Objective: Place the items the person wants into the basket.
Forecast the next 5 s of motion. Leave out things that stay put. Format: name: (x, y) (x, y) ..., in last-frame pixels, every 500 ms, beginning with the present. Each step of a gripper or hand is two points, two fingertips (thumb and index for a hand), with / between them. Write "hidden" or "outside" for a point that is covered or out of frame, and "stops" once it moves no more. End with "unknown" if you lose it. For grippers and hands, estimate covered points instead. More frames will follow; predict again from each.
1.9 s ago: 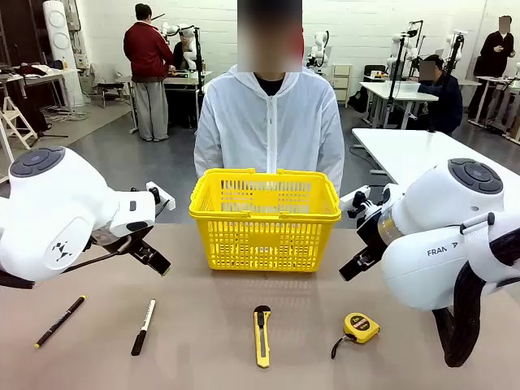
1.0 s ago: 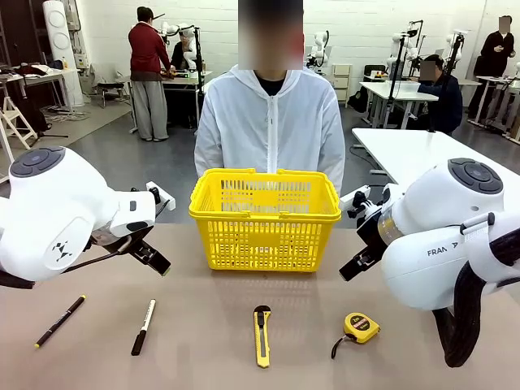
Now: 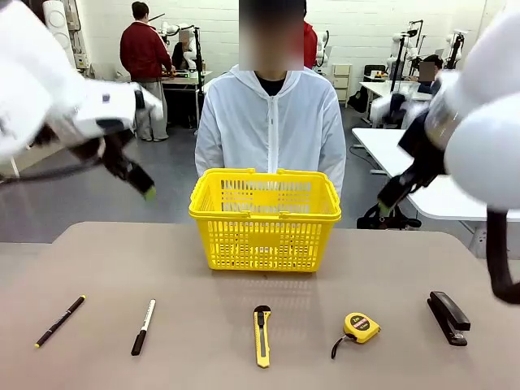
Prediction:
hand on the right: outside outside outside outside outside (333, 190)/(337, 196) (354, 207)/(366, 217) (380, 229)/(401, 244) (400, 246)/(429, 264) (398, 243)/(427, 262) (395, 240)/(424, 260)
robot's left gripper: (150, 190)/(122, 168) (147, 158)/(116, 136) (104, 141)/(91, 137) outside outside stops
robot's right gripper: (422, 179)/(386, 201) (431, 140)/(390, 162) (483, 157)/(457, 169) outside outside outside outside outside outside outside (512, 258)/(471, 254)

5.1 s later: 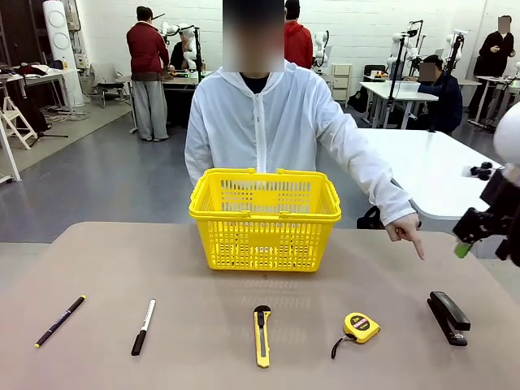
black stapler: (448, 318) (448, 318) (448, 318) (448, 318) (451, 318) (454, 319) (458, 313) (457, 280) (418, 204) (321, 184) (299, 184)
hand on the right: (395, 240)/(423, 259) (394, 239)/(422, 258) (393, 238)/(420, 256) (394, 237)/(421, 255) (394, 237)/(421, 255) (395, 239)/(420, 257) (391, 235)/(411, 248) (384, 225)/(394, 227) outside outside outside
robot's right gripper: (502, 258)/(462, 255) (477, 265)/(438, 262) (479, 265)/(440, 262) (477, 288)/(436, 285) (468, 310)/(435, 310) (467, 314)/(443, 314) (464, 315)/(450, 315) (473, 272)/(459, 273) (426, 194)/(413, 198) (319, 177)/(309, 182) (304, 177)/(294, 181)

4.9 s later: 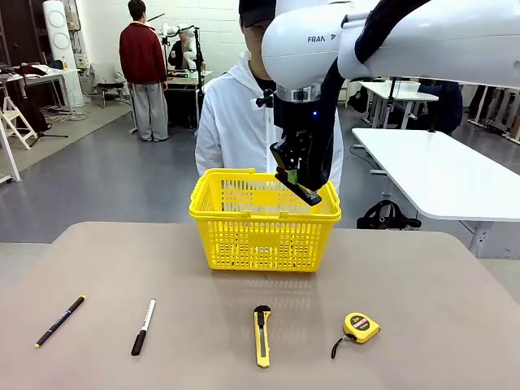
black stapler: (299, 184) (294, 186) (280, 193) (271, 207) (269, 216) (265, 244) stops
robot's right gripper: (304, 177)/(294, 182) (303, 176)/(293, 181) (287, 180)/(282, 186) (271, 206)/(268, 212) (272, 204)/(266, 214) (271, 200)/(263, 214) (282, 174)/(269, 189) (377, 120)/(346, 137) (451, 209)/(414, 225) (454, 228)/(418, 242) (453, 227)/(416, 241)

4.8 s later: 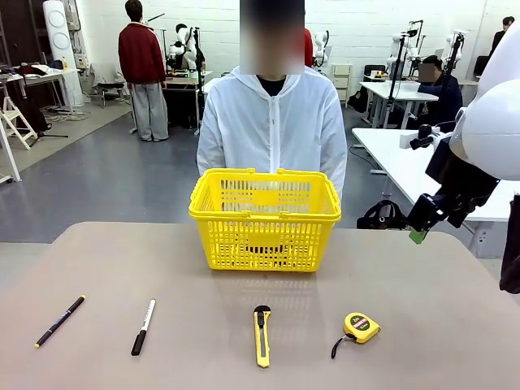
hand on the left: outside outside outside outside outside outside outside (193, 172)/(187, 180) (145, 196)/(135, 208) (103, 236)/(87, 256) (100, 238)/(82, 261)
robot's right gripper: (453, 226)/(416, 240) (453, 227)/(416, 241) (453, 227)/(416, 241) (512, 205)/(474, 216) outside outside stops

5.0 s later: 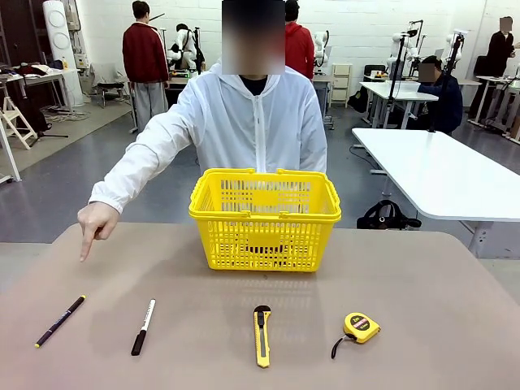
hand on the left: (100, 238)/(82, 261) (102, 237)/(86, 259) (106, 234)/(91, 255) (116, 225)/(99, 245) (120, 221)/(103, 240) (121, 221)/(104, 240) (121, 222)/(105, 241) (123, 221)/(107, 240) stops
robot's left gripper: outside (62, 235)/(34, 220) (76, 243)/(48, 220) (78, 261)/(50, 240) (79, 260)/(52, 239) (82, 286)/(54, 268) (83, 300)/(52, 288) (81, 313)/(49, 302) (75, 323)/(60, 317) (71, 317)/(66, 316) (71, 316)/(67, 315)

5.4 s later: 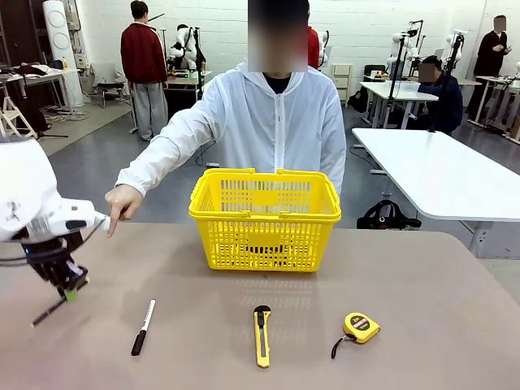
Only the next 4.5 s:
black pen with yellow ends: (60, 303) (52, 239) (142, 198) (192, 180) (200, 176) (219, 178) (236, 189) (243, 204) hidden hidden
hand on the left: (125, 219)/(109, 236) (184, 203)/(171, 206) outside outside outside outside outside outside outside outside
robot's left gripper: (71, 301)/(68, 299) (65, 236)/(61, 234) (158, 193)/(155, 191) (209, 178)/(207, 175) (209, 178)/(207, 175) (225, 179)/(223, 176) (249, 192)/(248, 189) (252, 206)/(251, 204) (252, 210)/(250, 202) (253, 211)/(248, 195)

